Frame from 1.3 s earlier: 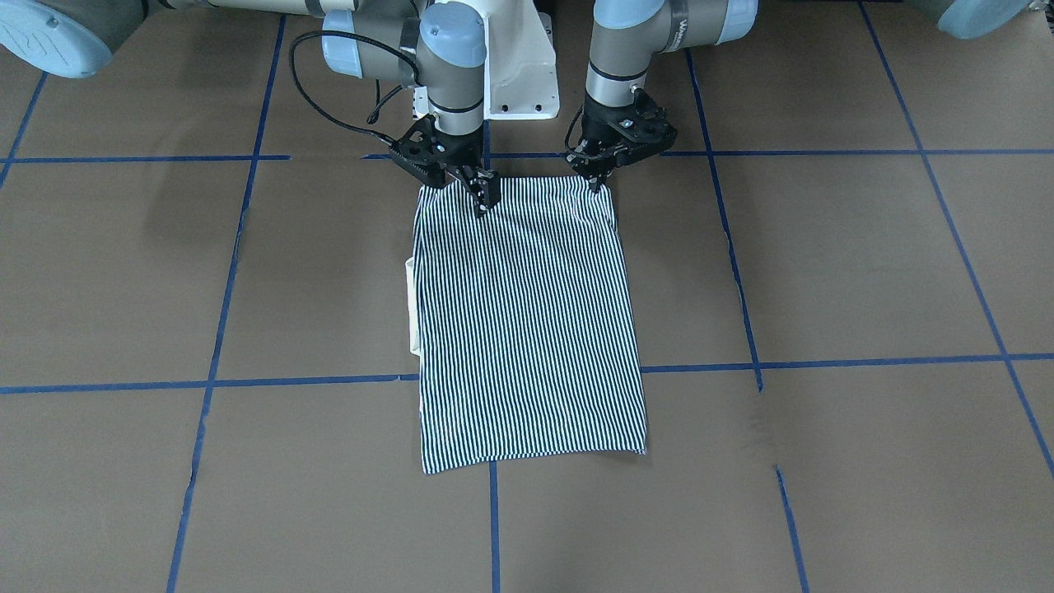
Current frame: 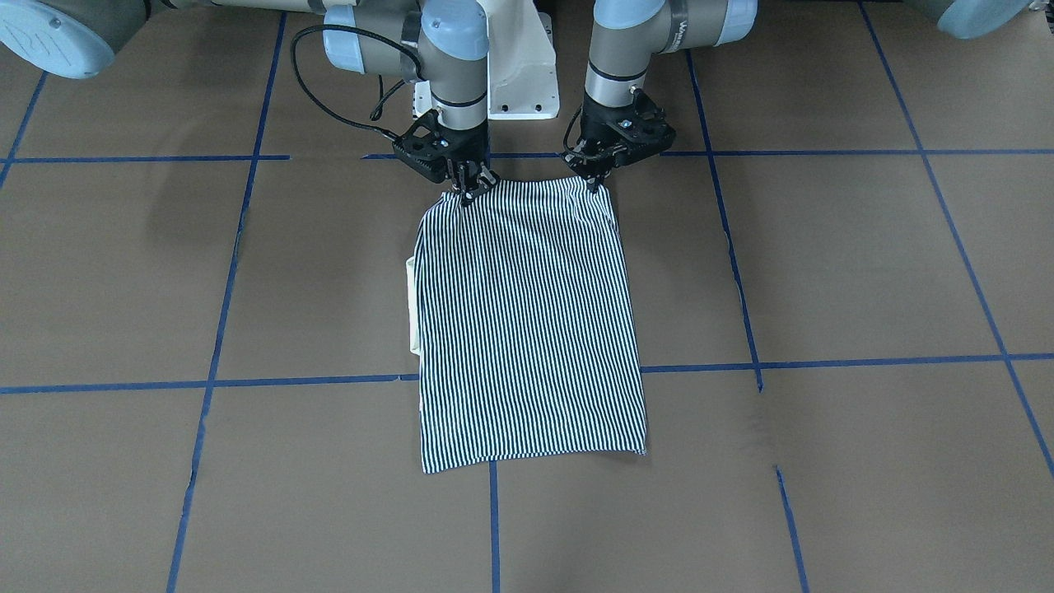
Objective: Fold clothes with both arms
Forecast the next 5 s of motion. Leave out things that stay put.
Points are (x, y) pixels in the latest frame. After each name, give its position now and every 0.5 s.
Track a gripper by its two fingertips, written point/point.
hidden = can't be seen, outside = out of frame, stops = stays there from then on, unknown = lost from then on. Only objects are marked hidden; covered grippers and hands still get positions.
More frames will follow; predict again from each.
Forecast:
striped shirt: (525, 320) (517, 297) (508, 275) (507, 288) (510, 316) (511, 327) (509, 333) (506, 339) stops
robot's left gripper: (593, 190)/(592, 191) (580, 169)/(578, 170) (561, 137)/(560, 138) (584, 178)/(583, 178) (598, 244)/(597, 244) (598, 270)/(596, 271) (603, 326)/(600, 328) (718, 430)/(676, 453) (737, 411)/(686, 434) (856, 389)/(797, 398) outside
robot's right gripper: (468, 204)/(466, 202) (453, 178)/(451, 177) (455, 150)/(452, 149) (448, 201)/(446, 200) (462, 264)/(459, 263) (466, 324)/(464, 323) (462, 362)/(459, 361) (433, 476)/(392, 449) (392, 497)/(331, 469) (170, 453)/(79, 446) outside

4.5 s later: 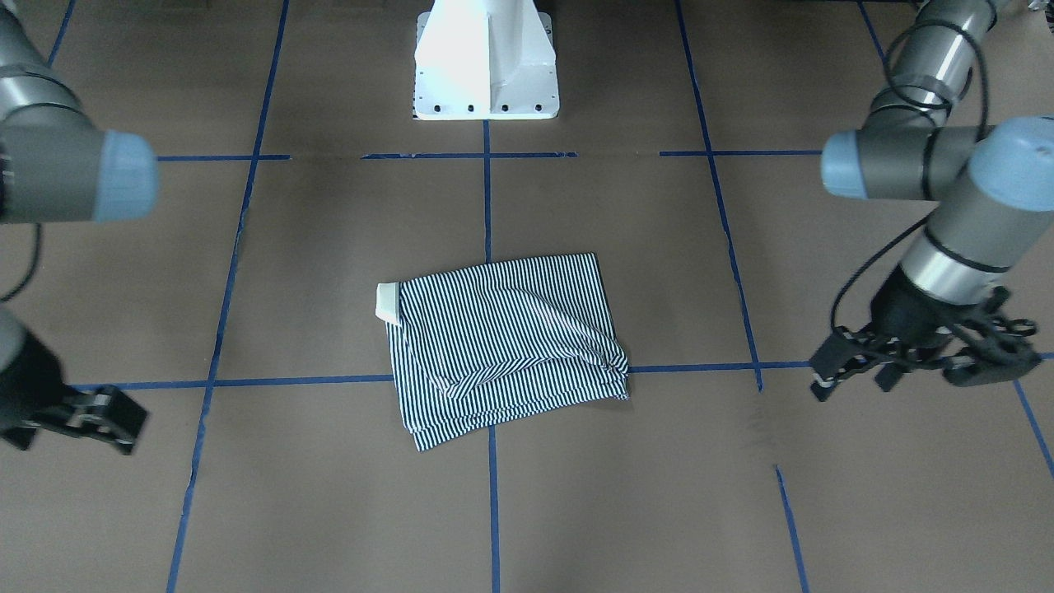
robot's left gripper: (880, 388)/(820, 396) outside outside outside outside outside stops
robot's right gripper: (131, 448)/(38, 444) outside outside outside outside outside outside outside stops

